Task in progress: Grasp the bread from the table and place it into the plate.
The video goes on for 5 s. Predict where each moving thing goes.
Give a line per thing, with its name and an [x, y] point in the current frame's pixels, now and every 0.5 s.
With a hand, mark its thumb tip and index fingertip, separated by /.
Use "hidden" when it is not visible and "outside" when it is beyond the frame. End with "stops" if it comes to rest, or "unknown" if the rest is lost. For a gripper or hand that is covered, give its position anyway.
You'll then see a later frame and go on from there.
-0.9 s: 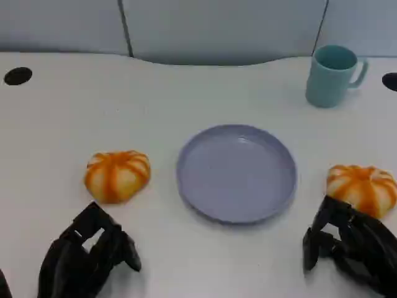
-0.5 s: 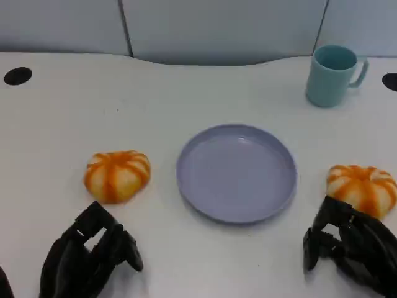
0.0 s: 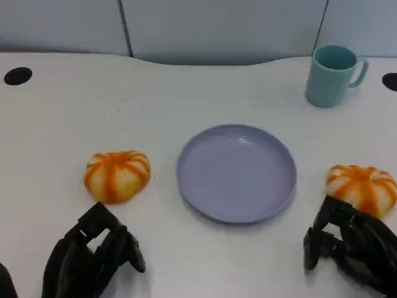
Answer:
orange-striped bread roll: [117, 176] [117, 176] [117, 176] [117, 176] [117, 176] [117, 176] [117, 176] [117, 174] [118, 172] [118, 167] [145, 142]
left robot hand: [143, 271]/[124, 230] [136, 252]/[132, 217] [133, 241]/[139, 189] [132, 231]/[147, 158] [125, 216]/[144, 139] [119, 201]/[139, 136] [119, 190]/[136, 149] [121, 185]/[133, 153] [125, 186]/[134, 154] [128, 185]/[132, 153] [153, 166]/[157, 131]
right robot hand: [309, 269]/[313, 234] [307, 266]/[311, 231] [305, 265]/[310, 230] [304, 263]/[309, 228] [303, 262]/[308, 227] [304, 262]/[309, 228] [304, 264]/[309, 229] [305, 266]/[310, 231] stops

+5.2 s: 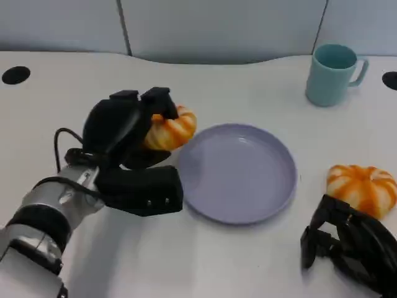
orange-striped bread roll: [163, 128] [215, 132] [229, 149] [227, 167] [223, 176] stops
left robot hand: [169, 154]/[174, 117] [213, 158]/[225, 122] [222, 172]/[242, 139] [222, 181]/[247, 138] [220, 181]/[239, 121] [209, 166]/[215, 112] [184, 170]/[177, 137] [164, 226]/[147, 188] [152, 262]/[131, 223] [148, 266]/[127, 226] [146, 267]/[125, 227]

